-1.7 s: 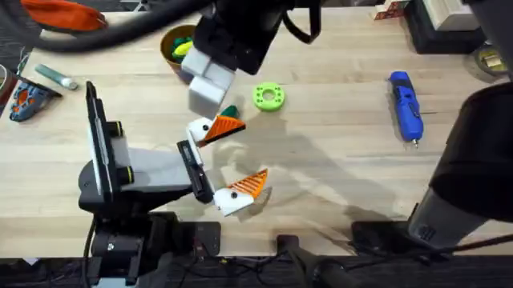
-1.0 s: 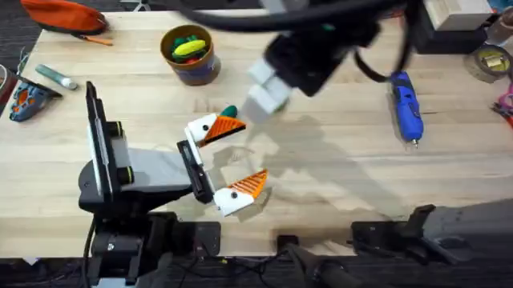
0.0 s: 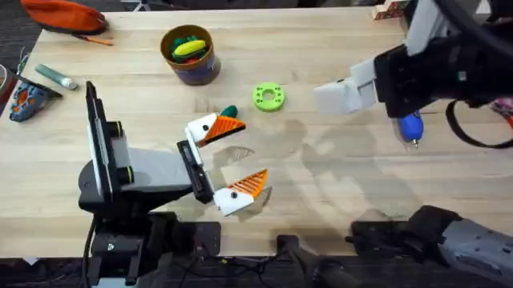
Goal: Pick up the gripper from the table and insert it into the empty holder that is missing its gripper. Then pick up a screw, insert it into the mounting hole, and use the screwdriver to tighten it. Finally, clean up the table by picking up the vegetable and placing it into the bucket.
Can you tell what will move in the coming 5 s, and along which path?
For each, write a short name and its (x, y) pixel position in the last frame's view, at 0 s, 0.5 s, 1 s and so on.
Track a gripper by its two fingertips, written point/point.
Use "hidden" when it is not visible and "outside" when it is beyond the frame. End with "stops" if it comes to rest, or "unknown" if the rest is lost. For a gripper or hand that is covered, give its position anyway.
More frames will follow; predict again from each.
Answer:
left gripper: (245, 126)/(268, 169) (245, 126)/(268, 169) (253, 140)/(258, 151) (255, 144)/(256, 146) stops
right gripper: (318, 101)/(348, 66) (317, 98)/(348, 64) (316, 98)/(347, 63) (316, 98)/(346, 63) (344, 95)/(386, 70) (394, 87)/(458, 88) (403, 84)/(463, 85) (390, 94)/(441, 91) (382, 98)/(430, 95) (381, 100)/(428, 97) (380, 101)/(425, 99)

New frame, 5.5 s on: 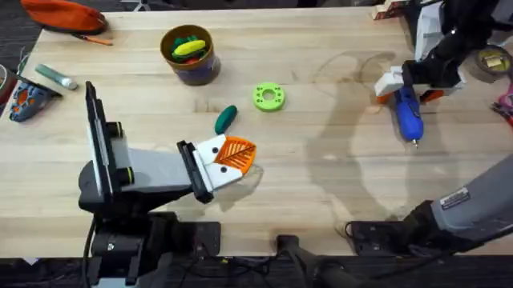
blue electric screwdriver: (407, 108) (407, 108) (406, 108) (404, 108) (402, 107) (403, 106) (412, 92) (435, 55) (445, 31) (446, 11) (403, 3)
right gripper: (378, 102)/(422, 101) (381, 102)/(420, 101) (383, 102)/(418, 101) (385, 101)/(415, 101) (387, 100)/(414, 101) (388, 98)/(415, 100) (397, 84)/(423, 87) (416, 51)/(440, 53) outside outside outside

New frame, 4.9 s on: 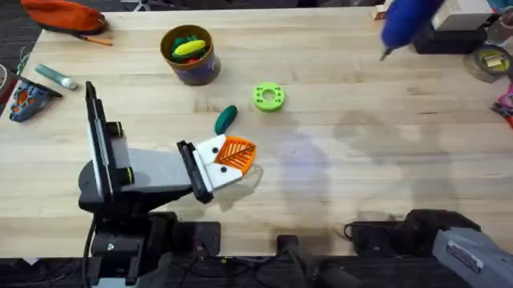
blue electric screwdriver: (418, 2) (342, 6) (286, 20) (240, 38) (210, 56) (204, 56) (201, 57) (192, 60) (182, 63) (181, 68) (181, 75)
right gripper: outside outside (278, 0)/(277, 0) (227, 20)/(230, 2) (192, 49)/(199, 14) (201, 84)/(198, 38) (199, 87)/(195, 42) (190, 93)/(186, 47) (181, 100)/(177, 52) (180, 104)/(175, 58) (181, 109)/(176, 64)

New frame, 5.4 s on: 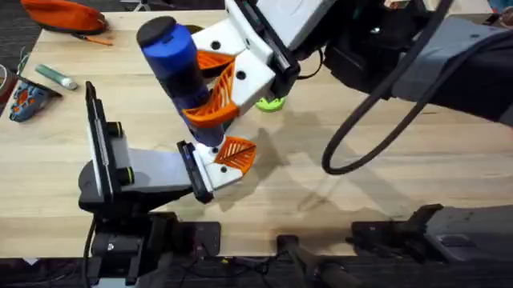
blue electric screwdriver: (182, 80) (176, 70) (174, 75) (176, 82) (179, 86) (182, 86) (184, 89) (184, 87) (183, 74) (202, 55) (244, 40)
right gripper: (182, 112)/(177, 70) (176, 102)/(172, 59) (176, 109)/(171, 64) (178, 115)/(172, 70) (181, 119)/(175, 74) (184, 119)/(178, 74) (186, 121)/(179, 76) (185, 120)/(179, 75) (184, 108)/(179, 62) (194, 65)/(193, 33) (230, 4)/(234, 0)

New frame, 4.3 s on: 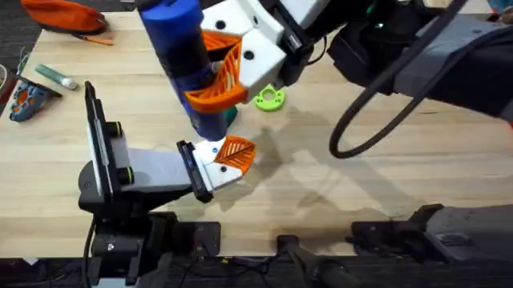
blue electric screwdriver: (187, 62) (224, 45) (276, 41) (322, 45) (353, 60) (359, 86) (355, 96) (352, 99) stops
right gripper: (185, 94)/(181, 50) (208, 22)/(211, 8) (263, 8)/(270, 4) (305, 36)/(316, 19) (338, 72)/(348, 47) (348, 98)/(348, 76) (346, 108)/(342, 87) (341, 112)/(338, 91) (344, 122)/(331, 88) (342, 106)/(334, 62) (349, 94)/(361, 53)

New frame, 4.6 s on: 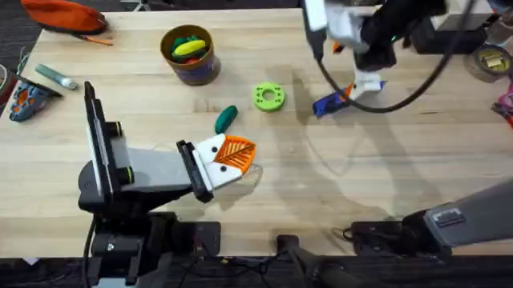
left gripper: (255, 144)/(256, 146) (251, 138)/(260, 153) (248, 131)/(264, 160) (244, 125)/(268, 167) (239, 122)/(265, 161) (222, 113)/(255, 142) (221, 111)/(244, 131) (220, 110)/(233, 121) (208, 113)/(232, 130) (200, 110)/(238, 131) (202, 112)/(240, 133)
right gripper: (341, 98)/(335, 52) (351, 93)/(367, 53) (362, 87)/(399, 54) (373, 81)/(431, 55) stops

